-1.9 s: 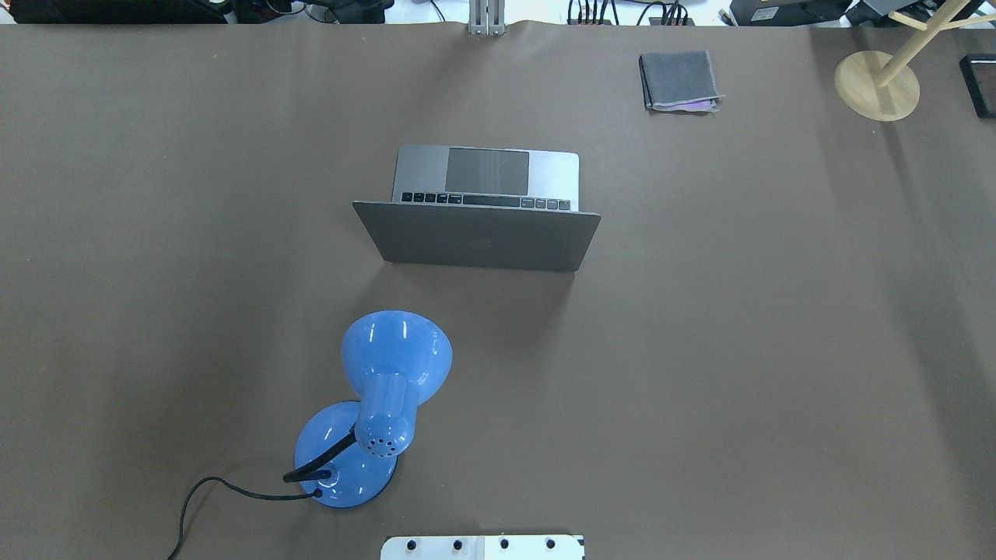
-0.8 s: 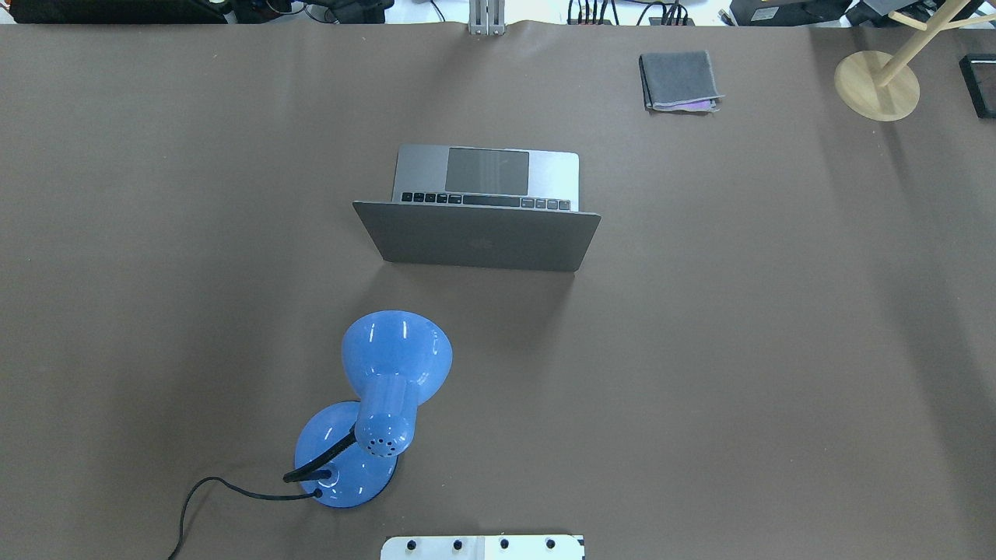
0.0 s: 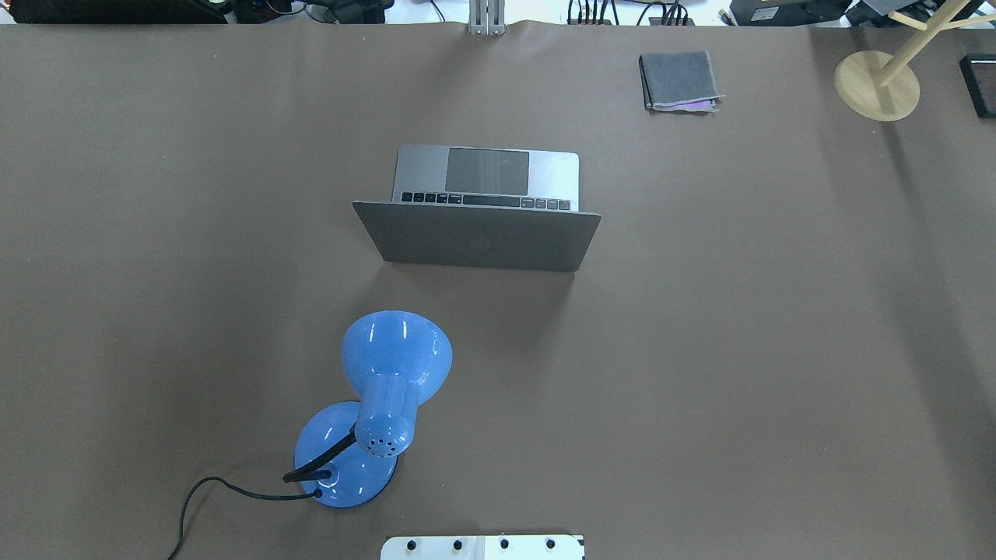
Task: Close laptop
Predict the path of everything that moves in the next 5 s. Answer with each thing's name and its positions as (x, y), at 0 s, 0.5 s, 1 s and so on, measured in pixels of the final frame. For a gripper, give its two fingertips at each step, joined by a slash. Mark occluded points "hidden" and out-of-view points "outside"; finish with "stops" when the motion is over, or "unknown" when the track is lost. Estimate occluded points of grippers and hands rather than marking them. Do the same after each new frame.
robot's left gripper: outside outside outside outside (96, 201)/(116, 201) (235, 235)/(235, 235) (330, 259)/(330, 259) (373, 257)/(373, 257) (381, 245)/(381, 245) (382, 236)/(382, 236) (394, 212)/(394, 212)
robot's right gripper: outside outside outside (971, 249)/outside (867, 267)/(877, 270) (758, 285)/(758, 285) (661, 298)/(661, 298) (594, 288)/(594, 288) (571, 267)/(571, 267) (576, 244)/(576, 244) (584, 215)/(584, 215)

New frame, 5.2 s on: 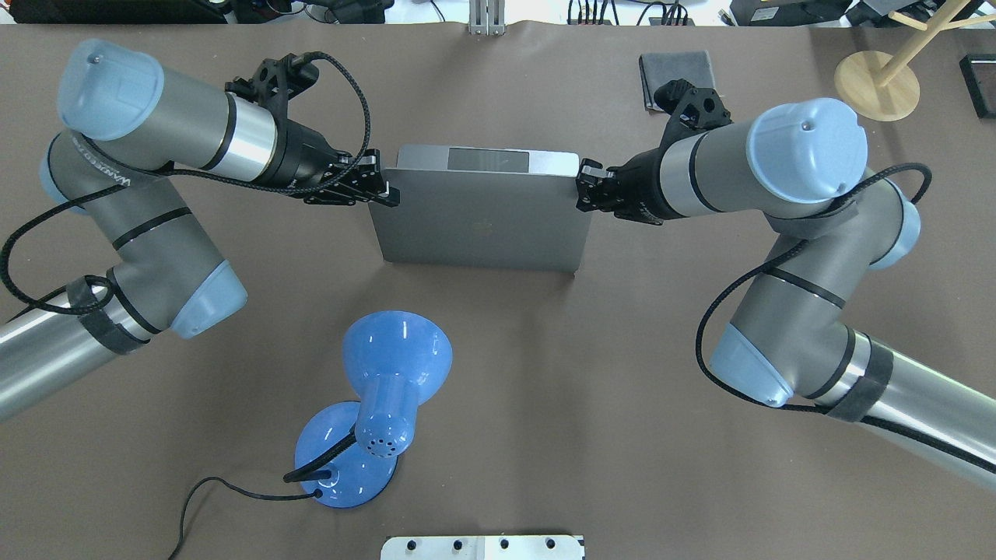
robot's left gripper: (397, 199)/(397, 199) (393, 166)/(393, 166) (391, 141)/(391, 141) (395, 134)/(395, 134) (401, 152)/(401, 152) (405, 145)/(405, 145) (299, 118)/(305, 117) (66, 88)/(119, 98) outside outside outside
robot's right gripper: (581, 203)/(581, 203) (582, 184)/(582, 184) (585, 183)/(585, 183) (583, 181)/(583, 181) (579, 185)/(579, 185) (582, 169)/(582, 169) (674, 143)/(677, 144) (848, 150)/(896, 149) outside outside outside

